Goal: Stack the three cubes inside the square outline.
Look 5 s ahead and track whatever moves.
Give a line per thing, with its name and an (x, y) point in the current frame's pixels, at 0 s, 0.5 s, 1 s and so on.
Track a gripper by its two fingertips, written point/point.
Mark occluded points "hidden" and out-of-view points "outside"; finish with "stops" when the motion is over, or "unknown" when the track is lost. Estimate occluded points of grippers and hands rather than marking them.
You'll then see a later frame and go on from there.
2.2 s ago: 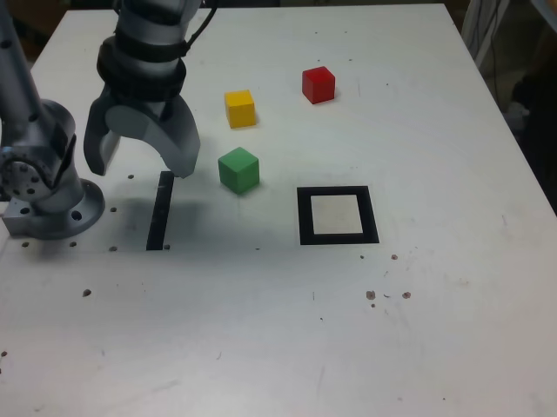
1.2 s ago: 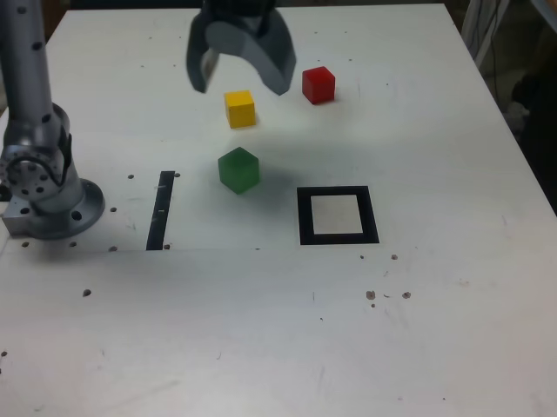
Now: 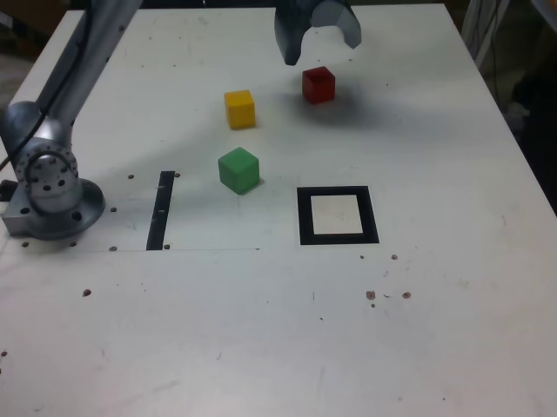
red cube: (319, 85) (319, 85) (319, 85) (319, 85) (322, 85) (337, 79) (348, 163) (335, 184) (334, 203) (335, 208) (335, 208)
gripper: (343, 59)/(292, 55) (338, 81)/(291, 77) (336, 95)/(298, 93) (326, 96)/(307, 96) (322, 96)/(310, 96) (338, 92)/(322, 91) (350, 176)/(332, 174) (334, 193)/(317, 191) (339, 212)/(317, 209) (378, 225)/(314, 214) (361, 158)/(287, 146)

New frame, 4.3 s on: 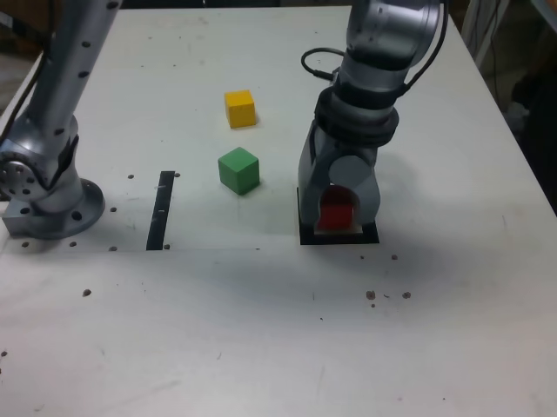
red cube: (335, 208) (335, 208) (335, 208) (335, 208) (335, 208) (322, 216) (259, 252) (230, 259) (218, 262) stops
yellow cube: (239, 109) (239, 109) (239, 109) (239, 109) (240, 109) (241, 109) (242, 109) (247, 99) (264, 107) (290, 127) (316, 147)
gripper: (369, 225)/(316, 216) (374, 207)/(304, 195) (315, 99)/(240, 91) (273, 90)/(210, 83) (279, 108)/(223, 105) (268, 125)/(225, 120) (244, 123)/(225, 121) (241, 121)/(230, 120) (255, 86)/(242, 85) (314, 148)/(300, 146) (323, 161)/(309, 159)

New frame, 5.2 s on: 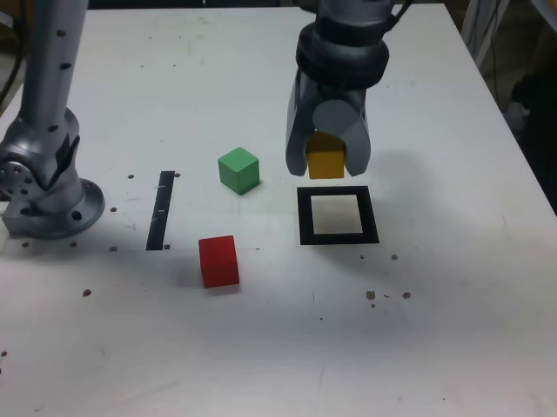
yellow cube: (326, 155) (332, 176) (338, 197) (343, 214) stops
gripper: (323, 167)/(309, 165) (326, 185)/(312, 183) (335, 196)/(315, 193) (405, 210)/(328, 204) (399, 204)/(322, 198) (396, 201)/(319, 194) (356, 164)/(276, 155) (275, 183)/(194, 166) (245, 228)/(166, 210) (252, 252)/(174, 239) (255, 276)/(183, 264)

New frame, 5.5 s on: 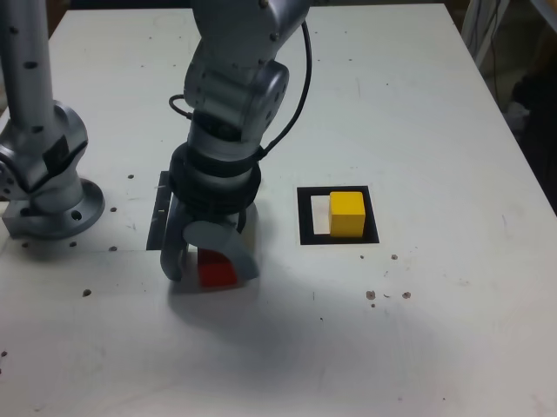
red cube: (217, 262) (214, 226) (211, 181) (238, 192) (264, 204) (290, 212) (318, 209) (345, 208) (337, 203) (333, 202) (332, 203)
yellow cube: (346, 215) (346, 215) (346, 215) (346, 215) (346, 215) (351, 215) (373, 215) (396, 215) (401, 215) stops
gripper: (230, 274)/(188, 267) (219, 263)/(202, 261) (212, 188)/(197, 185) (238, 157)/(224, 153) (270, 202)/(257, 198) (285, 216)/(272, 213) (314, 217)/(301, 214) (342, 209)/(329, 206) (334, 205)/(321, 202) (335, 206)/(316, 202) (370, 219)/(310, 204)

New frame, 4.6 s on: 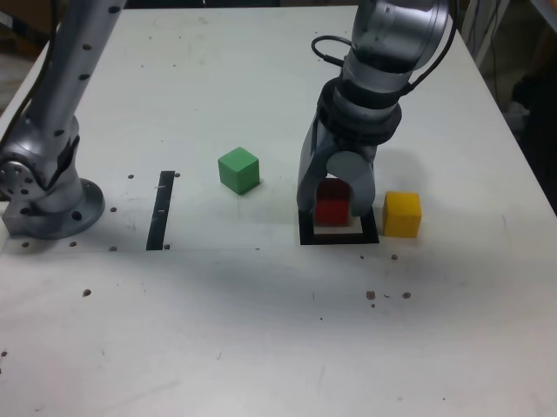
yellow cube: (401, 215) (401, 215) (401, 215) (401, 215) (401, 215) (401, 215) (401, 215) (399, 215) (402, 180) (378, 155) (338, 155)
gripper: (337, 207)/(316, 202) (375, 218)/(309, 202) (376, 168)/(299, 153) (440, 162)/(352, 148) (447, 201)/(364, 180) (431, 222)/(366, 201) (420, 231)/(372, 215) (417, 234)/(376, 221) (401, 224)/(381, 218) (381, 154)/(366, 151) (333, 164)/(319, 161)

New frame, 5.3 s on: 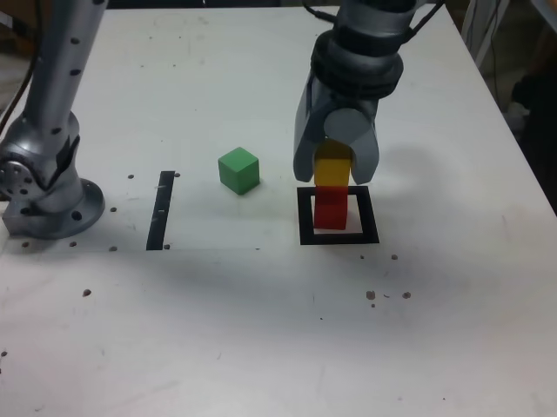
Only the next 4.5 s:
yellow cube: (332, 162) (333, 170) (333, 178) (333, 183) stops
gripper: (328, 174)/(314, 171) (325, 185)/(311, 182) (329, 191)/(314, 188) (357, 203)/(311, 194) (369, 195)/(299, 180) (315, 116)/(237, 106) (259, 118)/(185, 113) (261, 160)/(193, 163) (262, 178)/(203, 175) (254, 184)/(218, 184)

